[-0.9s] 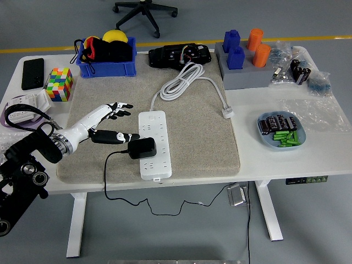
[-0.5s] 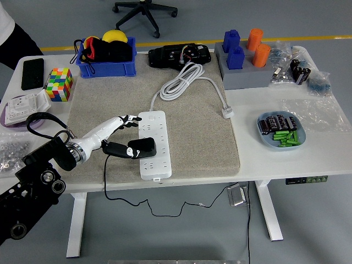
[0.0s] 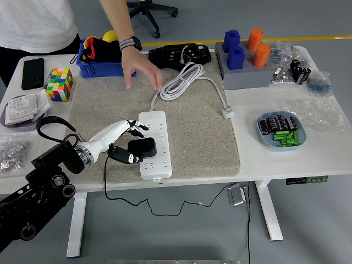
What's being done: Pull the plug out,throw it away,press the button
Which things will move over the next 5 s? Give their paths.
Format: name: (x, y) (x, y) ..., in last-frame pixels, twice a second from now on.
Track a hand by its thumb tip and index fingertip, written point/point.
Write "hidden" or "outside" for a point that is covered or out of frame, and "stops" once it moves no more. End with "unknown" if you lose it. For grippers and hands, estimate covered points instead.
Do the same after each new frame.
black power adapter plug: (142, 148) (144, 148) (142, 141) (115, 118) (111, 129) (106, 132) (104, 133) (104, 133) hidden hidden hidden
white and black robot hand: (142, 160)/(148, 129) (146, 160)/(148, 139) (144, 151)/(145, 130) (119, 128)/(117, 108) (114, 138)/(111, 120) (115, 130)/(111, 104) (132, 120)/(131, 89) (150, 118)/(157, 104) (148, 118)/(157, 114) (144, 120)/(154, 117) (143, 115)/(153, 112)
human hand with wristwatch: (129, 87)/(156, 89) (137, 120)/(164, 120) (137, 118)/(164, 121) (138, 114)/(164, 120) (150, 108)/(166, 116) (150, 108)/(166, 115) stops

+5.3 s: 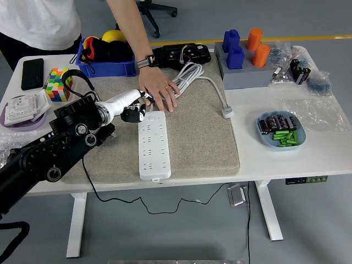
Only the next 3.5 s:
white and black robot hand: (144, 105)/(155, 102) (117, 81)/(124, 68) (93, 101)/(81, 77) (87, 98)/(74, 77) (90, 101)/(78, 79) (87, 101)/(74, 80) (85, 102)/(72, 80) (83, 102)/(70, 80)
human hand with wristwatch: (149, 105)/(162, 111) (1, 15)/(6, 21) outside outside outside outside outside outside

